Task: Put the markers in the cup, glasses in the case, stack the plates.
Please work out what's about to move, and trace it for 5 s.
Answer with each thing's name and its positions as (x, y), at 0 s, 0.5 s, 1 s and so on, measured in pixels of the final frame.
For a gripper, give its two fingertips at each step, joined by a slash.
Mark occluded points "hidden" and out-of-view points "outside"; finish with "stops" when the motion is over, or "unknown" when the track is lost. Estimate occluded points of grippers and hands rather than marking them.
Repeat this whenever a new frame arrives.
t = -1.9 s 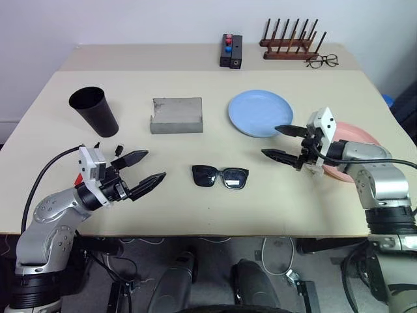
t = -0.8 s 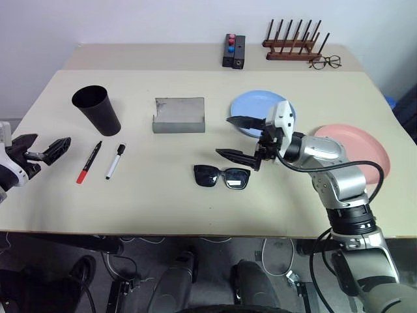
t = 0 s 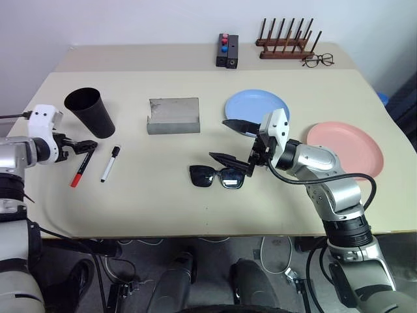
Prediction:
red and black marker: (84, 166) (83, 166) (61, 112) (40, 57) (38, 37) (62, 70) (74, 93) hidden hidden hidden hidden
left gripper: (73, 140)/(98, 144) (88, 153)/(95, 154) (58, 94)/(64, 95) (27, 35)/(33, 36) (23, 16)/(29, 16) (53, 56)/(59, 57) (61, 76)/(72, 77) (82, 65)/(110, 76) (99, 111)/(127, 117) (106, 142)/(128, 148) (114, 150)/(124, 152)
right gripper: (222, 122)/(208, 153) (225, 122)/(212, 153) (224, 118)/(211, 148) (223, 114)/(210, 144) (223, 111)/(210, 141) (226, 110)/(212, 140) (228, 110)/(214, 140) (229, 115)/(216, 144) (227, 116)/(213, 146) (225, 119)/(211, 148) (225, 121)/(212, 150)

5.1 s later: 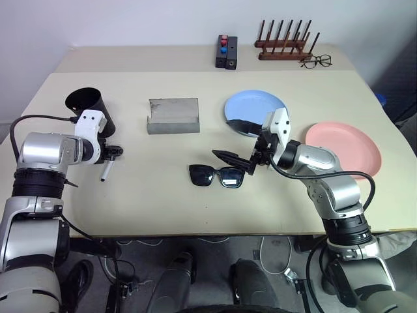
white marker with black cap: (109, 164) (120, 115) (95, 57) (60, 62) (69, 83) (74, 90) hidden (87, 115) stops
left gripper: (115, 150)/(123, 151) (123, 94)/(129, 96) (91, 29)/(95, 31) (50, 37)/(56, 38) (59, 60)/(65, 62) (65, 68)/(70, 69) (71, 67)/(102, 73) (157, 102)/(174, 119) (175, 118)/(187, 132) (179, 128)/(182, 131) (176, 131)/(180, 135)
right gripper: (225, 122)/(212, 151) (227, 118)/(214, 146) (228, 110)/(214, 137) (230, 108)/(216, 134) (230, 110)/(216, 136) (231, 112)/(216, 138) (231, 113)/(216, 140) (253, 119)/(237, 144) (268, 123)/(250, 146) (268, 121)/(250, 145) (265, 119)/(247, 144)

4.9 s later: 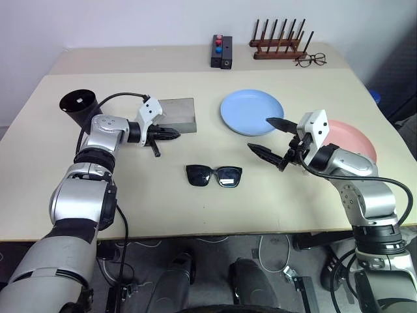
gray glasses case: (170, 117) (170, 117) (171, 122) (173, 125) (170, 131) (161, 151) (159, 167) (161, 167) (161, 165) stops
left gripper: (178, 132)/(180, 135) (168, 124)/(179, 134) (168, 127)/(179, 139) (174, 137)/(180, 146) (170, 142)/(175, 149) (159, 160)/(164, 168) (155, 179)/(160, 188) (163, 178)/(167, 189) (196, 169)/(195, 186) (230, 160)/(224, 184) (233, 168)/(230, 183)
right gripper: (266, 119)/(247, 144) (264, 119)/(245, 144) (262, 119)/(244, 143) (261, 118)/(243, 143) (259, 120)/(241, 145) (256, 121)/(239, 146) (255, 121)/(238, 146) (258, 122)/(241, 148) (270, 127)/(254, 153) (283, 132)/(267, 158) (286, 134)/(268, 160)

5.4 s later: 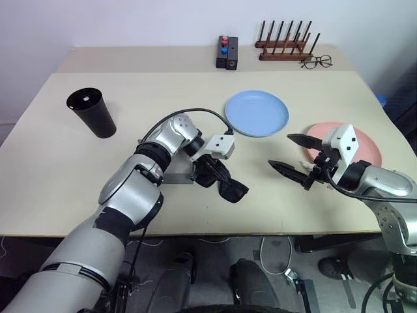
gray glasses case: (162, 162) (162, 162) (162, 162) (162, 162) (162, 162) (162, 164) (162, 166) (162, 166) (162, 166) (161, 168) (158, 175)
black sunglasses: (221, 182) (226, 167) (221, 145) (184, 149) (164, 158) (161, 165) (162, 170) (162, 170) (162, 170) (161, 171) (159, 175)
left gripper: (230, 177)/(230, 183) (233, 161)/(232, 166) (228, 136)/(229, 142) (191, 138)/(194, 144) (171, 148)/(174, 154) (169, 158)/(171, 169) (171, 164)/(170, 184) (168, 147)/(168, 160) (165, 129)/(166, 135) (164, 128)/(167, 131) (166, 152)/(169, 155)
right gripper: (287, 136)/(267, 160) (283, 131)/(264, 156) (278, 132)/(261, 157) (274, 131)/(257, 156) (272, 132)/(255, 157) (271, 133)/(254, 158) (271, 134)/(255, 159) (266, 135)/(251, 161) (261, 136)/(247, 163) (256, 136)/(242, 163) (253, 134)/(238, 161)

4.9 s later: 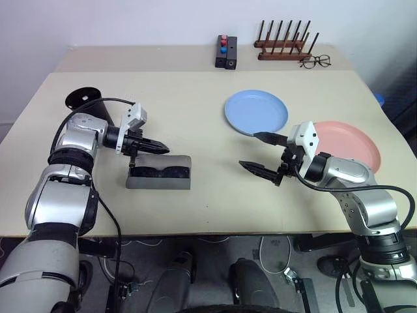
gray glasses case: (159, 172) (155, 182) stops
pink plate: (343, 151) (343, 151) (343, 151) (343, 151) (343, 151) (350, 145) (336, 107) (278, 93) (257, 109) stops
left gripper: (167, 148)/(170, 151) (161, 170)/(162, 174) (163, 154)/(164, 162) (181, 112)/(183, 130) (194, 124)/(195, 150) (193, 129)/(195, 155) (183, 114)/(192, 140) (171, 102)/(186, 124) (174, 109)/(186, 131) (187, 124)/(194, 147) (192, 132)/(198, 156)
right gripper: (253, 134)/(238, 161) (253, 134)/(239, 161) (272, 117)/(252, 140) (312, 111)/(288, 129) (338, 145)/(317, 165) (346, 153)/(332, 167) (320, 125)/(317, 128) (270, 109)/(266, 115) (278, 104)/(263, 120) (309, 131)/(289, 148) (316, 159)/(305, 167)

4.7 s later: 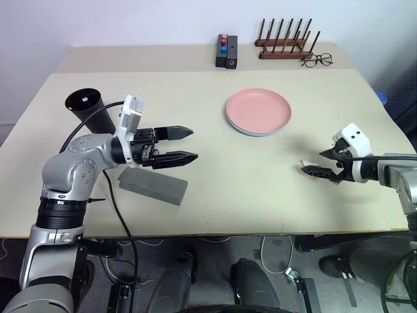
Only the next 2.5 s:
crumpled white tissue: (311, 168) (308, 160) (285, 87) (236, 113) stops
left gripper: (194, 132)/(199, 156) (192, 132)/(197, 156) (179, 112)/(192, 133) (165, 113)/(180, 134) (142, 141)/(154, 164) (129, 158)/(138, 182)
right gripper: (319, 153)/(300, 168) (313, 162)/(308, 167) (288, 93)/(283, 96) (272, 88)/(250, 101) (278, 121)/(265, 144) (281, 140)/(275, 171)

